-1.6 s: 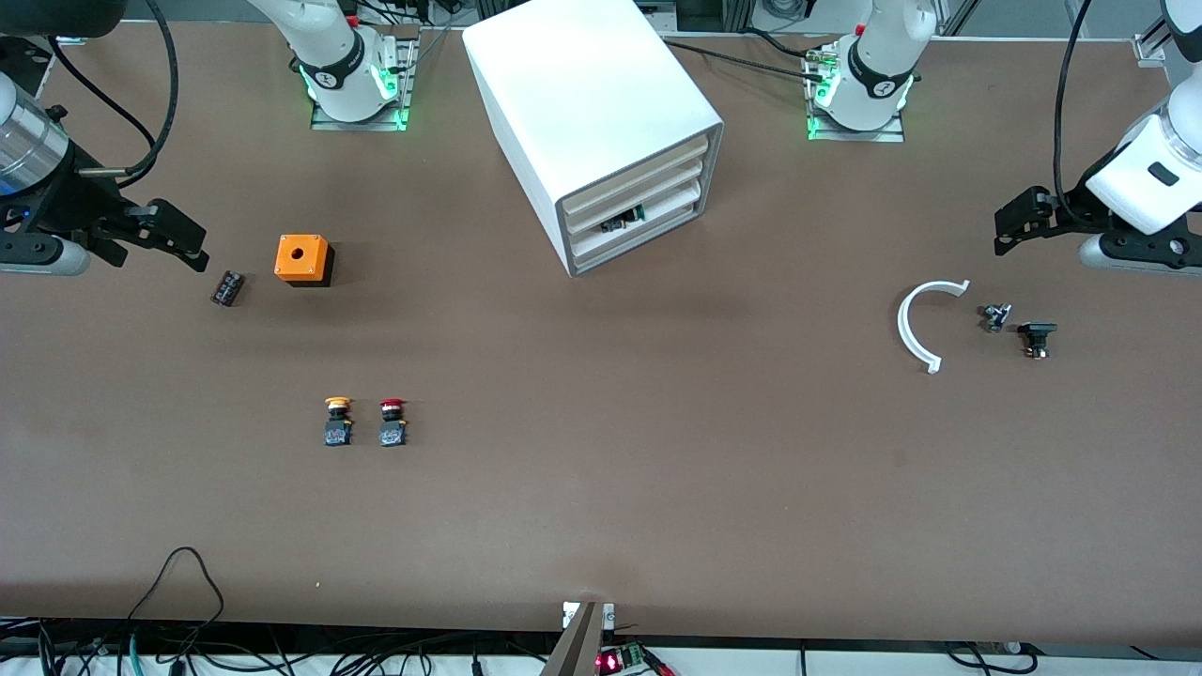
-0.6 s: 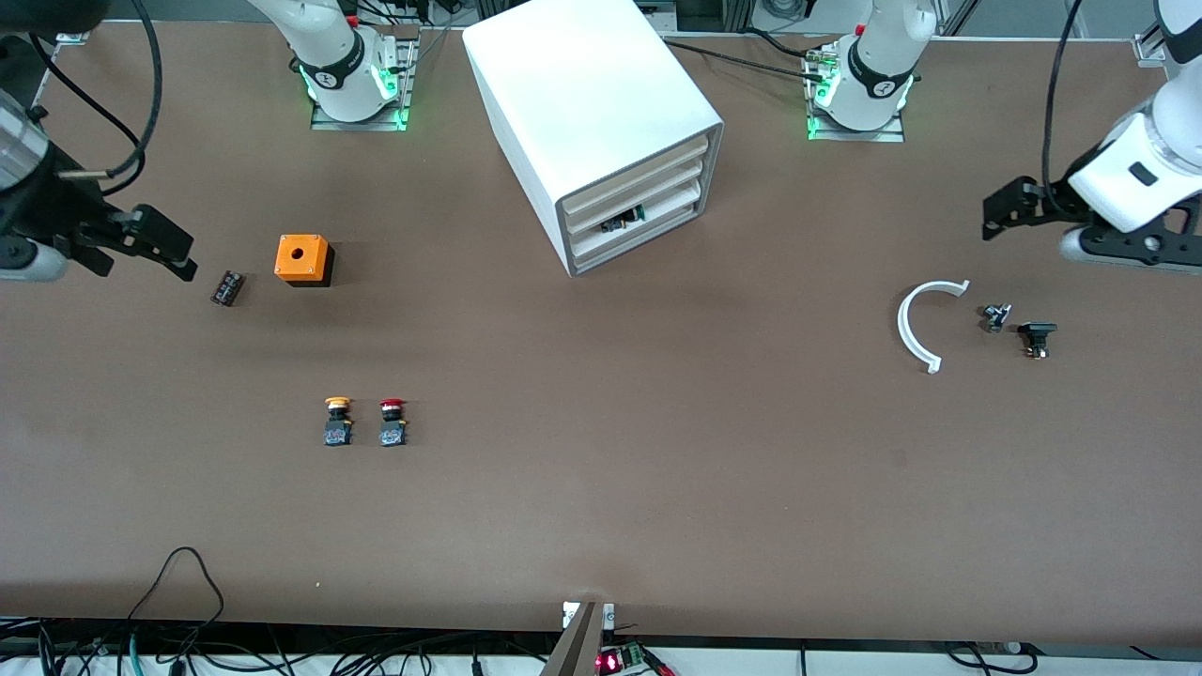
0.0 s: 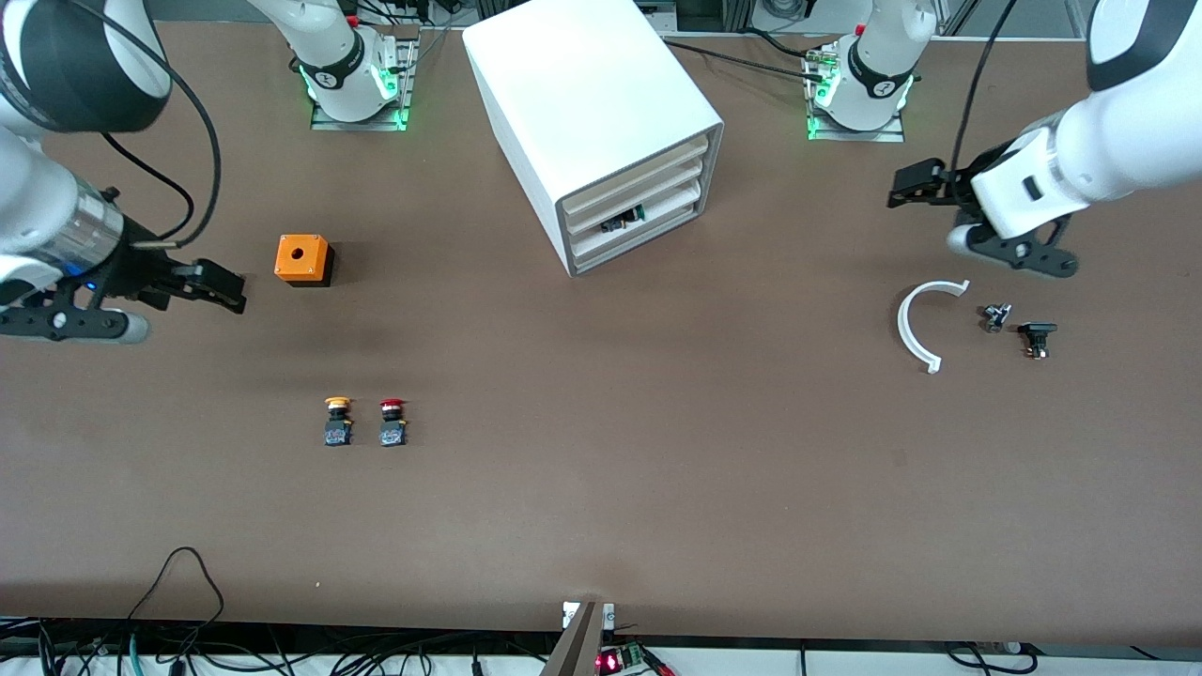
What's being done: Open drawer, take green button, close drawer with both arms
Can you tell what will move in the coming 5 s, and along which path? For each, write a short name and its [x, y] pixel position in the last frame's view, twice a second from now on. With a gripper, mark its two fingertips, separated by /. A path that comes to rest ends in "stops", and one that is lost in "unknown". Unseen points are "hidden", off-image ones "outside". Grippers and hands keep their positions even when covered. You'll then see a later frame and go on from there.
green push button: [622, 220] [622, 220] [622, 220] [622, 220] [622, 220] [622, 220] [622, 220] [627, 229] [646, 260] [660, 287] [664, 294]
white drawer: [616, 190] [616, 190] [616, 190] [616, 190] [616, 190] [616, 190] [616, 190] [621, 198] [638, 225] [652, 248] [656, 255]
robot's left gripper: [891, 201]/[953, 219] [830, 190]/[875, 214] [749, 223]/[774, 252] [703, 218]/[712, 245] [687, 207]/[692, 224] [676, 199]/[681, 215] [667, 196]/[672, 212] [665, 202]/[667, 206] [699, 259]/[700, 263] [708, 284]/[710, 291] [755, 279]/[767, 305]
robot's right gripper: [169, 304]/[239, 307] [212, 332]/[277, 334] [270, 349]/[331, 348] [325, 342]/[382, 349] [343, 342]/[401, 352] [375, 333]/[433, 347] [411, 335]/[469, 352] [455, 330]/[511, 354] [500, 320]/[551, 351] [569, 300]/[613, 336] [622, 285]/[656, 325]

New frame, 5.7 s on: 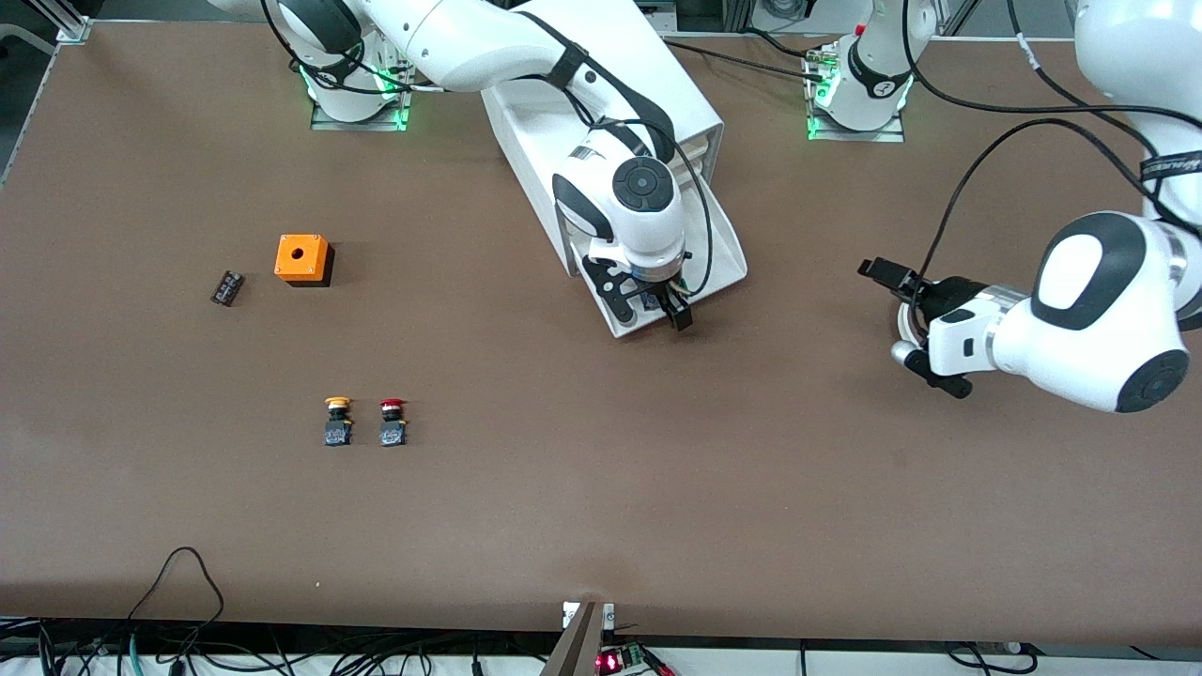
green push button: [665, 297] [665, 297] [665, 297] [649, 304] [616, 317] [550, 339] [481, 368] [440, 399] [435, 417] [440, 418] [445, 420]
white drawer: [657, 257] [657, 257] [657, 257] [657, 257] [657, 257] [657, 257] [657, 257] [657, 257] [651, 247] [630, 213] [618, 193]
robot's left gripper: [860, 267]/[898, 293] [931, 265]/[988, 290] [1004, 284]/[1081, 308] [961, 331]/[1033, 339] [914, 376]/[980, 370] [776, 391]/[828, 371] [705, 354]/[752, 335] [680, 326]/[726, 308] [666, 310]/[711, 291] [640, 278]/[684, 260] [618, 251]/[662, 233]
robot's right gripper: [647, 284]/[674, 323] [649, 287]/[672, 321] [653, 298]/[665, 315] [647, 297]/[660, 315] [595, 318]/[612, 335] [528, 346]/[552, 358] [456, 387]/[482, 390] [428, 422]/[453, 420] [420, 435]/[444, 432] [428, 430]/[450, 429] [434, 436]/[456, 435]

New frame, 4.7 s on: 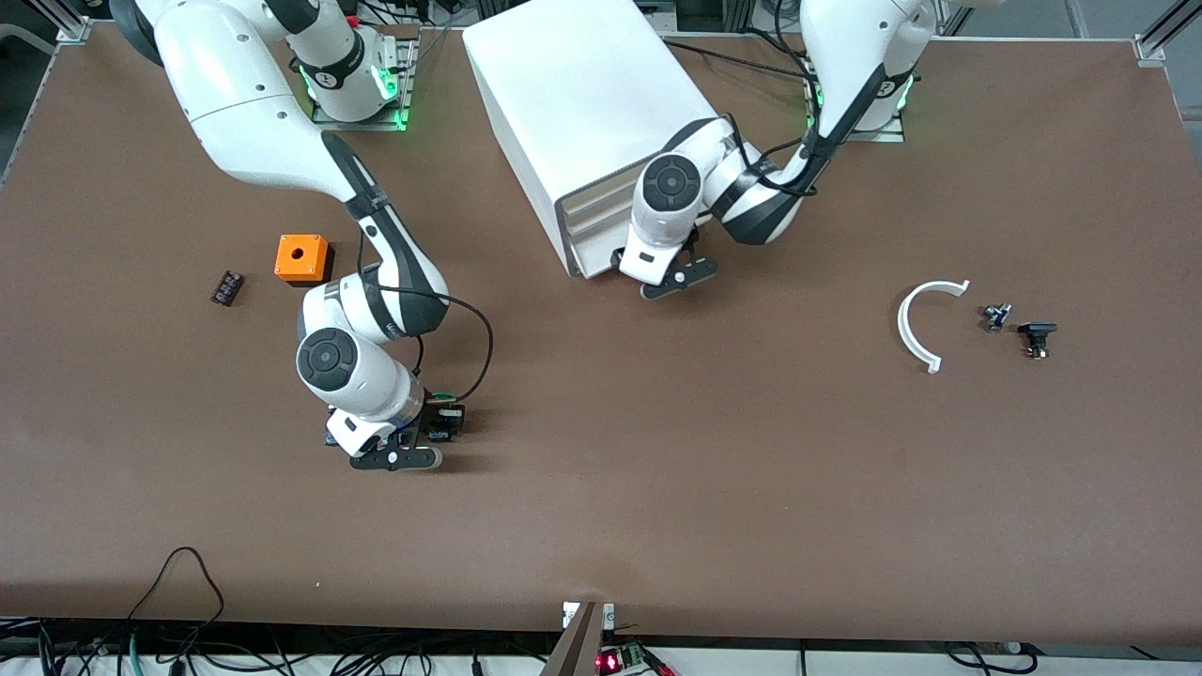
robot's left gripper: [628, 266]/[672, 248] [614, 245]/[658, 226] [623, 244]/[667, 224] [686, 276]/[739, 261] [803, 300]/[867, 295] [950, 291]/[1027, 301] [1020, 278]/[1098, 291] [1006, 254]/[1081, 268] stops
robot's right gripper: [429, 431]/[451, 430] [436, 438]/[457, 437] [424, 440]/[465, 438] [410, 452]/[462, 449] [384, 440]/[442, 436] [340, 392]/[404, 390] [251, 336]/[321, 339] [197, 280]/[271, 283] [148, 249]/[221, 253] [136, 238]/[209, 243] [137, 241]/[210, 246]

